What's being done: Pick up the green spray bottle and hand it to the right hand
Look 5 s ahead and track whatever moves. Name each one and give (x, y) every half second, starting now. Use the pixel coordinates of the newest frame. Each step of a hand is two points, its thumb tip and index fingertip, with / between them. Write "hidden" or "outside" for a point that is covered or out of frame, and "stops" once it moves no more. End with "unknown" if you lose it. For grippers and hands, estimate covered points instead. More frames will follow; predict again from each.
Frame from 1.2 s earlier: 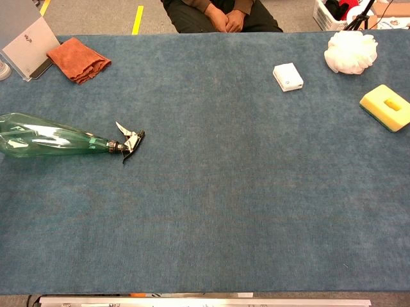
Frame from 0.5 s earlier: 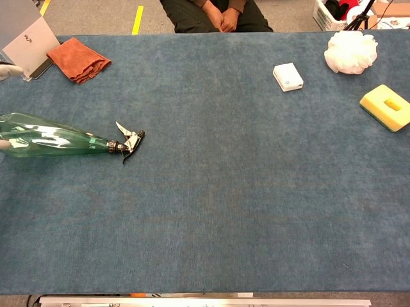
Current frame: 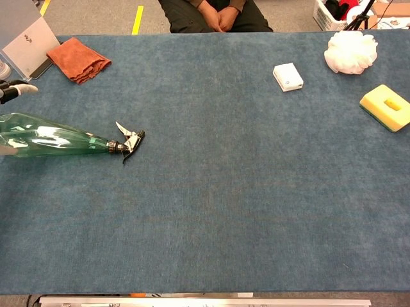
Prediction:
green spray bottle: (63, 138) (63, 138) (66, 136) (94, 96) (123, 75) (146, 77) (167, 82) (173, 80) (169, 77) (169, 74) (170, 72)
left robot hand: (17, 151)/(37, 90) (20, 158)/(40, 103) (30, 160)/(46, 117) (68, 139)/(73, 92) (99, 131)/(112, 85) (125, 137)/(139, 94) (147, 142)/(160, 103) (157, 136)/(167, 102) (156, 133)/(165, 98) (156, 130)/(165, 96) (157, 128)/(166, 95)
right robot hand: outside outside outside (391, 79)/(394, 0) (350, 86)/(346, 2) (295, 72)/(301, 1) (240, 54)/(259, 0) (193, 41)/(214, 0) (176, 20)/(188, 0) (176, 9)/(183, 0) (179, 2)/(184, 0)

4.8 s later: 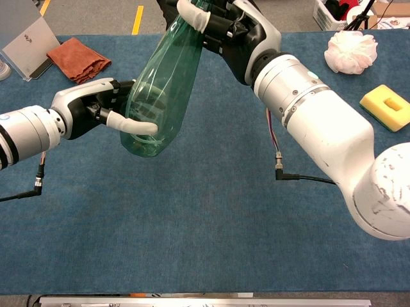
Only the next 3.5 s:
green spray bottle: (169, 73) (170, 71) (183, 79) (227, 73) (252, 61) (279, 68) (285, 68) (284, 67)
left robot hand: (157, 129)/(166, 95) (157, 127)/(167, 94) (158, 139)/(172, 99) (151, 144)/(169, 93) (133, 139)/(155, 84) (116, 141)/(139, 81) (112, 142)/(135, 80) (110, 140)/(133, 78)
right robot hand: (179, 3)/(183, 0) (180, 1)/(185, 0) (195, 0)/(200, 0) (240, 0)/(236, 0) (265, 0)/(260, 0) (290, 0)/(286, 0) (295, 0)/(291, 0) (295, 0)/(291, 0)

